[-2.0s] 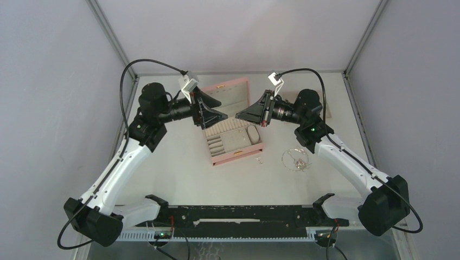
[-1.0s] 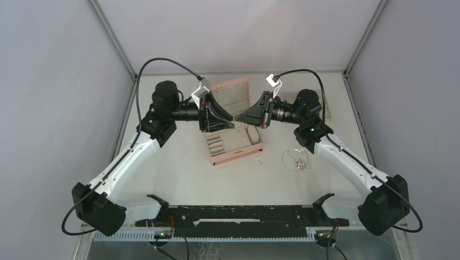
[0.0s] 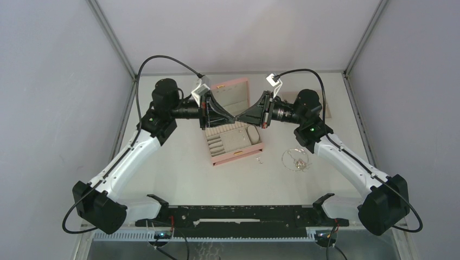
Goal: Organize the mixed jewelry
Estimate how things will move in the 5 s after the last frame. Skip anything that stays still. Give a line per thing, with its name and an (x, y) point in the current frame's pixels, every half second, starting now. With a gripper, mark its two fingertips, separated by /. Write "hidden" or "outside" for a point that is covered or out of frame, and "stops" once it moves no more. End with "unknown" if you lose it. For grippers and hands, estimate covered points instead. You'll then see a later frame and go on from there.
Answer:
small dangling earring: (235, 119) (233, 120) (231, 122) (228, 130) (229, 138) stops
robot's left gripper: (235, 119)/(235, 120) (235, 119)/(235, 119) (230, 118)/(230, 118) (226, 127)/(226, 127) (229, 135)/(229, 135) stops
robot's right gripper: (235, 118)/(235, 118) (235, 118)/(235, 118) (250, 112)/(254, 109) (258, 113)/(263, 112) (260, 112)/(266, 112) (263, 114)/(270, 115) stops

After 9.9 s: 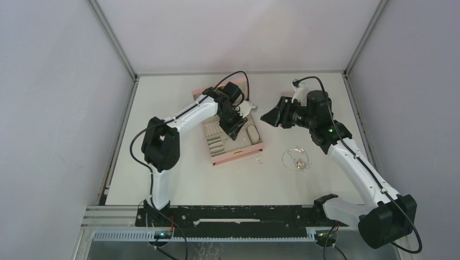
robot's left gripper: (232, 136)/(235, 139) (231, 131)/(234, 135) (231, 122)/(235, 126) (223, 121)/(230, 125) (206, 100)/(219, 102) (201, 99)/(216, 101) stops
robot's right gripper: (261, 118)/(268, 118) (261, 118)/(267, 118) (260, 118)/(266, 118) (270, 120)/(274, 121) (261, 158)/(267, 157) (253, 161)/(259, 159) (257, 164)/(261, 162) (256, 163)/(260, 161) (258, 161)/(261, 161) stops

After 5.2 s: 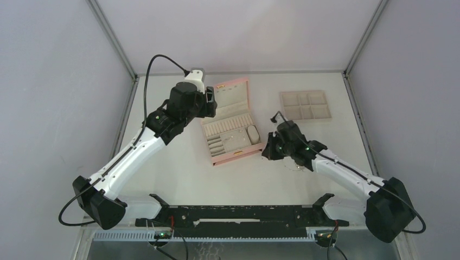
small dangling earring: (262, 157) (271, 145) (275, 136) (276, 129) (275, 127) stops
robot's left gripper: (202, 102)/(216, 104) (227, 115)/(239, 119) (254, 128)/(263, 132) (264, 130)/(273, 134) (265, 127)/(272, 130) (271, 126)/(276, 129) (271, 128)/(275, 130) (271, 127)/(275, 129) stops
robot's right gripper: (263, 153)/(263, 153) (276, 141)/(276, 141) (279, 135)/(279, 135) (279, 127)/(279, 127) (278, 125)/(278, 125) (277, 125)/(277, 125) (276, 124)/(276, 124) (275, 124)/(275, 124) (276, 124)/(276, 124) (276, 124)/(276, 124) (278, 121)/(279, 124)

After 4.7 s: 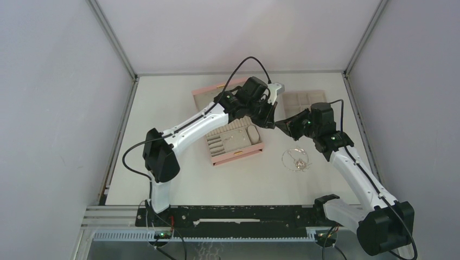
small dangling earring: (275, 126) (269, 127) (265, 124) (262, 121) (260, 119) (260, 117) (259, 118) (260, 117) (262, 115) stops
robot's left gripper: (274, 127)/(274, 127) (269, 124)/(269, 124) (263, 123)/(263, 123) (262, 118)/(262, 118) (261, 116)/(261, 116) (261, 113)/(261, 113) (260, 115)/(260, 115) (261, 115)/(261, 115) (262, 113)/(262, 113) (262, 110)/(262, 110) (262, 109)/(262, 109)
robot's right gripper: (276, 123)/(276, 123) (278, 118)/(281, 123) (282, 115)/(284, 117) (276, 114)/(278, 115) (271, 111)/(272, 111) (269, 112)/(269, 113) (263, 116)/(261, 119) (261, 110)/(259, 113) (262, 109)/(260, 111) (263, 108)/(262, 110) (264, 108)/(263, 108)

